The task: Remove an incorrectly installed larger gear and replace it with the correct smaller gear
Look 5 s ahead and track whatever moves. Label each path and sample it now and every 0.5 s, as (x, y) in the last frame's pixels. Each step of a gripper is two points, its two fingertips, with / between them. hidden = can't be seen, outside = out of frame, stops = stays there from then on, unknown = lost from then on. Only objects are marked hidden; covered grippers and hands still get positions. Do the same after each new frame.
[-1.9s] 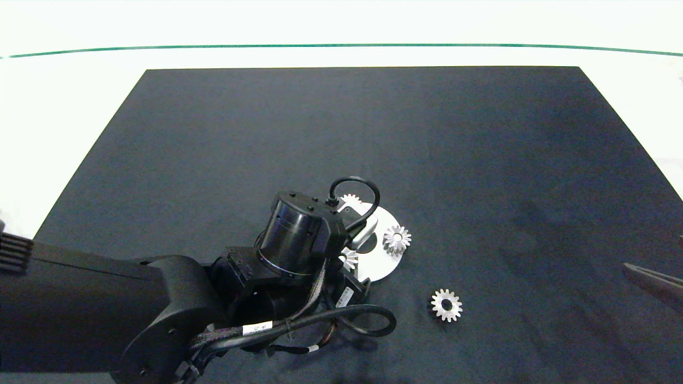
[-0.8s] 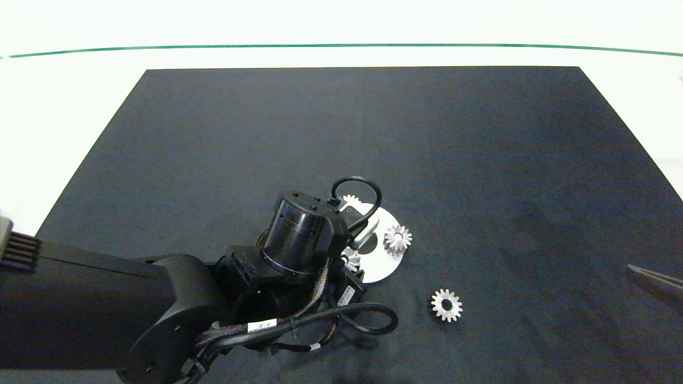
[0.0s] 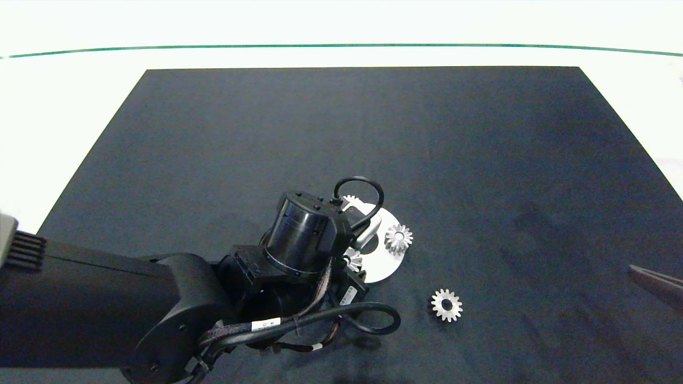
larger silver gear: (347, 259) (347, 257) (343, 255) (327, 247) (292, 243) (245, 248) (232, 257) (219, 265) stops
robot's left gripper: (345, 257)/(357, 270) (344, 255)/(357, 268) (341, 253)/(355, 267) (338, 251)/(352, 266) (292, 236)/(306, 248) (240, 245)/(254, 254) (220, 257)/(234, 266) (203, 253)/(250, 283) (194, 246)/(243, 276) (159, 225)/(217, 258) (101, 199)/(172, 234)
robot's right gripper: (636, 265)/outside (637, 266)/outside (638, 266)/outside (641, 266)/outside (646, 271)/outside (644, 277)/outside (640, 284)/outside (640, 289)/outside (629, 315)/outside (596, 352)/(638, 294) (544, 334)/(581, 273)

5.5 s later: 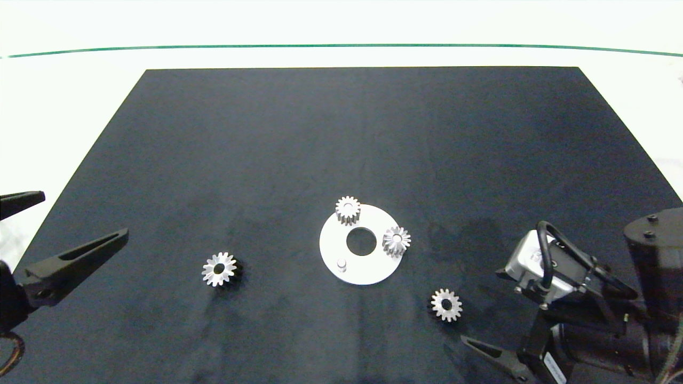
smaller silver gear: (446, 305) (446, 305) (446, 305) (446, 305) (446, 305) (445, 305) (448, 305) (450, 303) (446, 277) (426, 252) (388, 245)
robot's left gripper: (46, 198)/(128, 235) outside/(85, 231) outside/(72, 229) outside/(71, 228) outside/(70, 227) outside/(70, 226) outside/(71, 226) outside/(70, 226) outside/(71, 228) stops
robot's right gripper: (469, 334)/(503, 272) (438, 338)/(471, 280) (421, 323)/(454, 276) (424, 317)/(451, 279) (427, 312)/(449, 281) (431, 308)/(447, 286) (436, 307)/(447, 292) (439, 303)/(446, 293) (436, 275)/(444, 266) (418, 251)/(427, 242) (374, 248)/(384, 240)

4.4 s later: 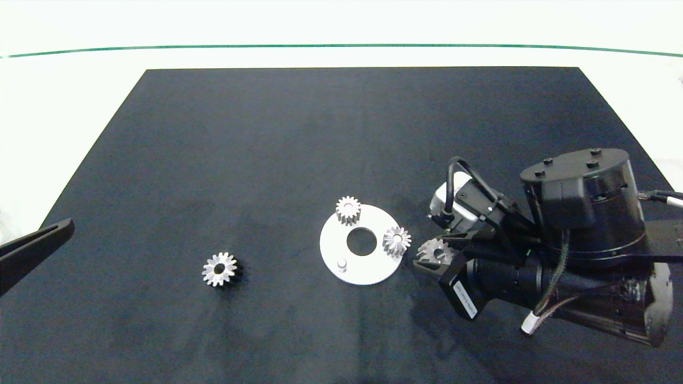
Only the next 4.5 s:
smaller silver gear: (434, 255) (394, 243) (363, 254) (342, 256) (340, 260) (342, 266) stops
robot's left gripper: outside/(71, 230) outside/(70, 233) outside/(68, 235) outside/(66, 243) outside/(63, 243) outside/(62, 243) outside/(59, 246) outside/(58, 246) outside/(45, 248) outside/(8, 233)
robot's right gripper: (424, 254)/(433, 244) (382, 245)/(391, 237) (353, 255)/(362, 247) (332, 256)/(341, 247) (330, 260)/(339, 251) (334, 266)/(343, 256) (316, 287)/(360, 240) (317, 283)/(362, 236) (365, 245)/(417, 207) (484, 168)/(552, 147)

